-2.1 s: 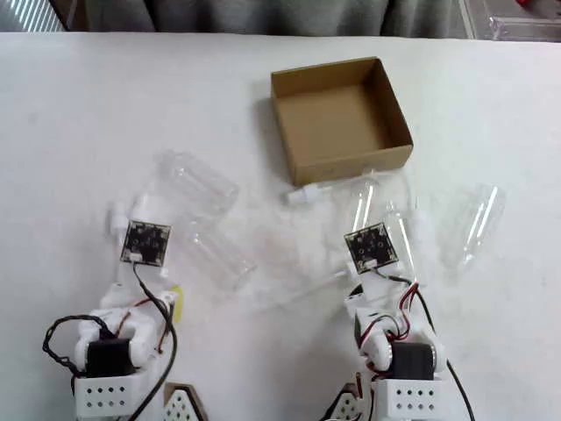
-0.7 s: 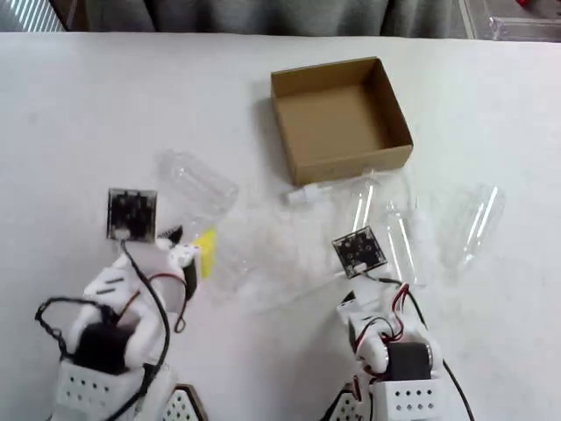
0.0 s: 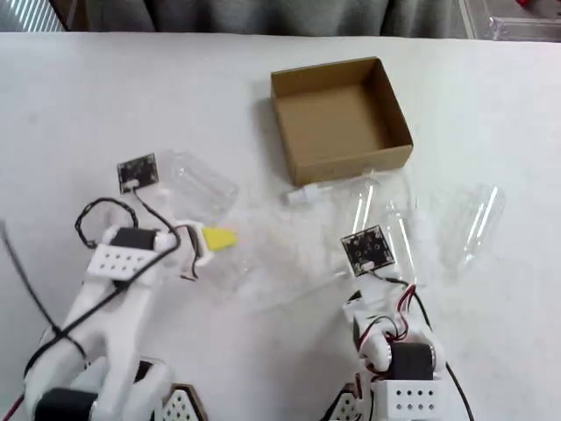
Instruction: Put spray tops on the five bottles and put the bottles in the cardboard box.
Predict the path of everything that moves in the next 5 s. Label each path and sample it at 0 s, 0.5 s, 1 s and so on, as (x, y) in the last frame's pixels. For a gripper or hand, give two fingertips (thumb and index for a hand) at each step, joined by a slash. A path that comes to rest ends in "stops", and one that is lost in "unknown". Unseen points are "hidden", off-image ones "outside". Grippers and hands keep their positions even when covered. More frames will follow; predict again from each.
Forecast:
brown cardboard box: (340, 121) (340, 121) (340, 121) (340, 121) (340, 121) (337, 123) (326, 133) (323, 147) (317, 162) (313, 161) (309, 160)
clear plastic bottle: (216, 253) (198, 265) (183, 273) stops
white spray top with tube: (317, 192) (317, 192) (317, 192) (317, 192) (317, 192) (317, 193) (317, 198) (317, 212) (317, 229) stops
clear plastic bottle: (354, 216) (354, 216) (354, 216) (354, 216) (354, 216) (354, 218) (351, 231) (343, 251) (339, 262) stops
clear plastic bottle: (401, 246) (401, 246) (401, 246) (401, 246) (401, 246) (401, 246) (401, 248) (400, 253) (397, 261) stops
white spray top with tube: (344, 275) (344, 275) (344, 275) (344, 275) (344, 275) (346, 278) (356, 292) (363, 311) (366, 319) stops
left gripper: (180, 240)/(237, 239) (175, 241)/(216, 235) (167, 245)/(211, 246) stops
right gripper: (356, 293)/(365, 289) (356, 293)/(365, 289) (384, 275)/(394, 273) (386, 224)/(398, 221) (389, 173)/(402, 170) (389, 134)/(402, 132) (378, 149)/(389, 147) (374, 168)/(385, 168) (371, 181)/(382, 180) (372, 173)/(384, 172) (372, 165)/(385, 164)

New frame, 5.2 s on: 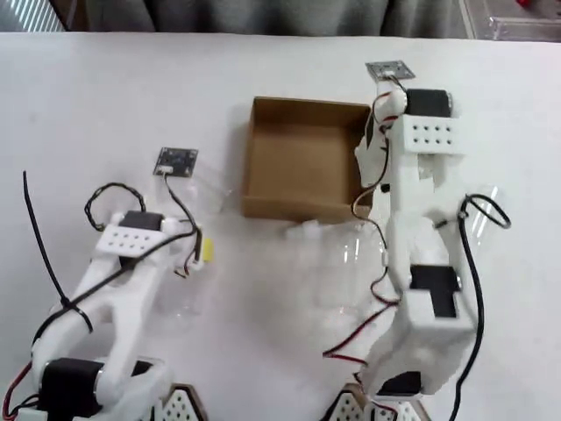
clear plastic bottle: (181, 275) (172, 229) (171, 193) (207, 190) (214, 192) (205, 194) (185, 197) (170, 208) (179, 228) stops
left gripper: (165, 247)/(209, 250) (153, 209)/(199, 211) (150, 178)/(197, 179) (185, 173)/(231, 178) (195, 176)/(240, 183) (188, 182)/(232, 190) (172, 185)/(202, 190) (152, 187)/(167, 189) (136, 193)/(149, 193) (140, 185)/(168, 183) (142, 195)/(181, 189)
right gripper: (373, 162)/(386, 160) (361, 204)/(375, 199) (334, 241)/(348, 233) (243, 262)/(256, 250) (211, 256)/(223, 245) (221, 246)/(230, 239) (252, 246)/(260, 239) (281, 245)/(291, 234) (286, 243)/(296, 226) stops

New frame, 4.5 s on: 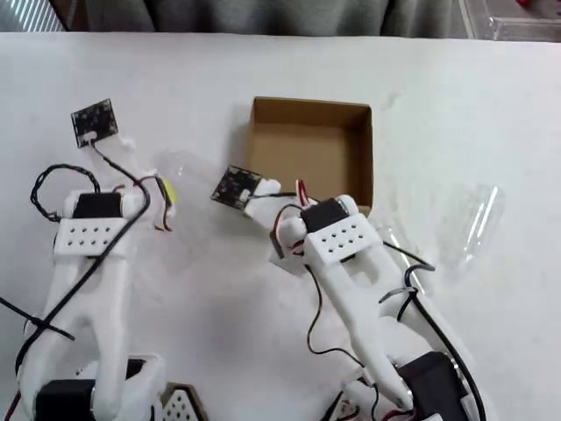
clear plastic bottle: (179, 228) (179, 228) (179, 228) (177, 228) (171, 228) (164, 229) (162, 227) (160, 225) (160, 224) (160, 224) (159, 218)
left gripper: (140, 184)/(169, 182) (142, 196)/(182, 190) (146, 217)/(186, 198) (146, 228)/(191, 198) (146, 224)/(189, 207) (146, 219)/(186, 216) (145, 216)/(185, 218) (145, 214)/(185, 218) (145, 212)/(184, 216) (145, 212)/(184, 215) (141, 207)/(182, 210)
right gripper: (287, 245)/(298, 225) (287, 245)/(298, 225) (287, 245)/(298, 226) (287, 246)/(299, 227) (299, 247)/(306, 225) (311, 247)/(314, 221) (308, 245)/(309, 219) (303, 243)/(303, 219) (303, 239)/(303, 221) (304, 231)/(309, 215) (306, 218)/(321, 205)

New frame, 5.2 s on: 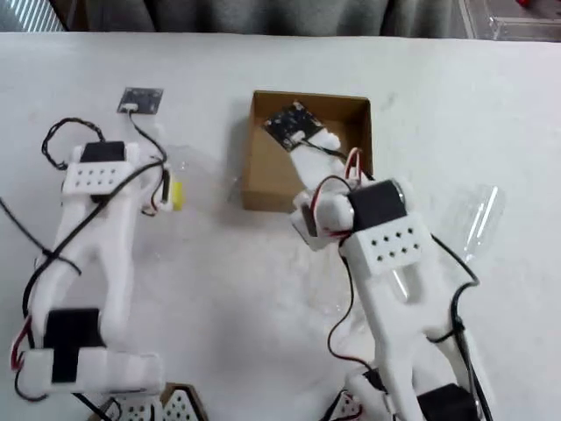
clear plastic bottle: (159, 214) (173, 195) (186, 198) (202, 213) (208, 215) (212, 217) (212, 217) (216, 217) stops
white spray top with tube: hidden (319, 178) (340, 79) (246, 46) (227, 61) (211, 72) (229, 57) (224, 64) (221, 71) stops
left gripper: (139, 203)/(180, 207) (153, 189)/(201, 192) (164, 182)/(216, 198) (181, 193)/(231, 214) (190, 191)/(239, 212) (195, 190)/(243, 211) (195, 190)/(244, 210) (198, 193)/(244, 212) stops
right gripper: (307, 212)/(324, 201) (302, 184)/(328, 171) (316, 49)/(359, 49) (214, 24)/(264, 16) (192, 39)/(239, 28) (176, 49)/(220, 36) (199, 39)/(242, 29) (192, 45)/(235, 34) (188, 51)/(230, 39) stops

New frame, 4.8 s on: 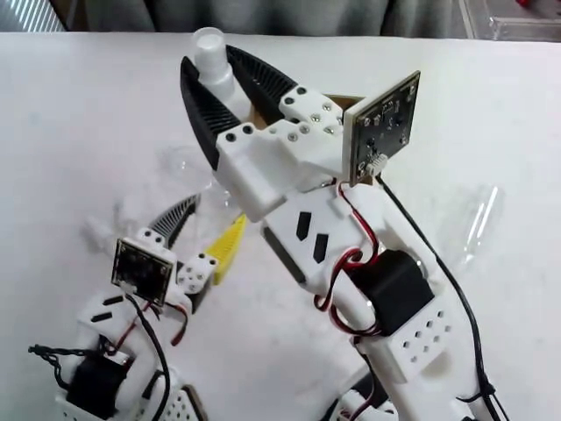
clear plastic bottle: (217, 218) (217, 218) (217, 218) (217, 218) (217, 218) (217, 218) (217, 218) (217, 218) (220, 209) (236, 164) (252, 120)
white spray top with tube: (218, 76) (223, 70) (226, 73) (227, 113) (231, 155) (228, 166) (226, 167) (226, 168) (228, 158) (238, 109) (248, 60)
left gripper: (199, 194)/(245, 212) (199, 194)/(245, 212) (199, 194)/(245, 212) (200, 194)/(245, 213) (201, 194)/(245, 213) (199, 194)/(245, 212) (199, 194)/(245, 212) (199, 194)/(245, 212) (202, 185)/(248, 203) (216, 141)/(263, 156) (231, 96)/(279, 109)
right gripper: (185, 56)/(226, 45) (192, 51)/(232, 41) (198, 56)/(237, 46) (200, 98)/(236, 89) (208, 137)/(240, 126) (219, 137)/(247, 123) (254, 112)/(266, 106) (269, 119)/(277, 116) (289, 143)/(298, 141) (356, 197)/(366, 194) (422, 250)/(434, 248)

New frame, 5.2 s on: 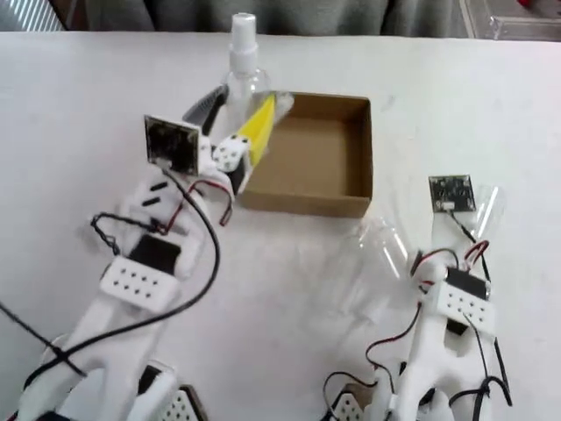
brown cardboard box: (308, 153) (308, 153) (308, 153) (306, 153) (287, 159) (276, 164) stops
clear plastic bottle: (248, 106) (247, 103) (239, 89) (220, 83) (220, 85) (222, 85) (224, 81) (236, 77) (245, 84) (243, 87) (242, 89)
white spray top with tube: (245, 49) (244, 52) (231, 38) (202, 32) (200, 34) (203, 35) (208, 32) (228, 32) (242, 39) (238, 44) (238, 46)
left gripper: (227, 85)/(274, 94) (228, 83)/(272, 91) (218, 74)/(260, 76) (199, 71)/(237, 68) (199, 73)/(236, 69) (200, 73)/(239, 69) (202, 68)/(241, 65) (216, 66)/(254, 64) (228, 73)/(266, 74) (225, 77)/(261, 77) (225, 79)/(261, 80)
right gripper: (422, 259)/(434, 258) (424, 230)/(437, 229) (412, 165)/(424, 164) (380, 138)/(392, 136) (354, 143)/(366, 140) (349, 143)/(360, 140) (377, 132)/(388, 130) (373, 138)/(384, 137) (375, 140)/(387, 139) stops
human hand: outside outside outside outside outside outside (175, 419)/(192, 395) (177, 417)/(203, 382) (180, 419)/(211, 412) (179, 413)/(205, 387) (170, 406)/(201, 385)

